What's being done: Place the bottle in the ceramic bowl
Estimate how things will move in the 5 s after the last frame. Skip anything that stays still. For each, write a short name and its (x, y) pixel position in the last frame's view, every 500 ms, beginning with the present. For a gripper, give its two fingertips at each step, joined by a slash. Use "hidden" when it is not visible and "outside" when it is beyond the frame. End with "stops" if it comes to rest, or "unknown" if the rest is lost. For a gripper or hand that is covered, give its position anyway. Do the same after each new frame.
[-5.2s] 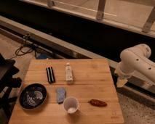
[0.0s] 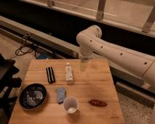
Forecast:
robot's right gripper: (83, 72)/(82, 59) (81, 72)/(81, 60) (77, 72)/(78, 60) (75, 68)/(79, 58) (72, 68)/(79, 60) (70, 70)/(76, 61) (68, 71)/(75, 63) (67, 72)/(74, 64) (67, 73)/(74, 66) (67, 75)/(75, 68) (65, 76)/(73, 70)

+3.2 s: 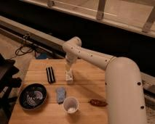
clear plastic bottle: (69, 74) (69, 74) (69, 74) (69, 74) (67, 75) (65, 76) (62, 77) (59, 79) (56, 80) (53, 81) (50, 83)
robot's right gripper: (68, 71)/(75, 63) (67, 72)/(74, 65) (67, 74)/(74, 67) (66, 75)/(74, 69) (65, 76)/(73, 70) (64, 77)/(72, 71) (64, 79)/(72, 73) (65, 80)/(71, 75) (65, 77)/(67, 75) (59, 77)/(61, 75) (55, 79)/(57, 76)

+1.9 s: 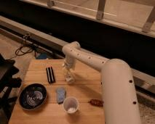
clear plastic bottle: (68, 74) (65, 76) (62, 77) (59, 78) (56, 80) (54, 81) (51, 83) (48, 84) (45, 85) (42, 87) (40, 88)
robot's right gripper: (65, 76)/(73, 70) (64, 77)/(72, 71) (64, 78)/(72, 72) (65, 80)/(72, 75) (66, 77)/(68, 76) (60, 77)/(62, 75) (56, 78)/(58, 76) (49, 82)/(51, 80) (45, 86)/(47, 84) (42, 91)/(44, 88) (42, 91)/(44, 89)

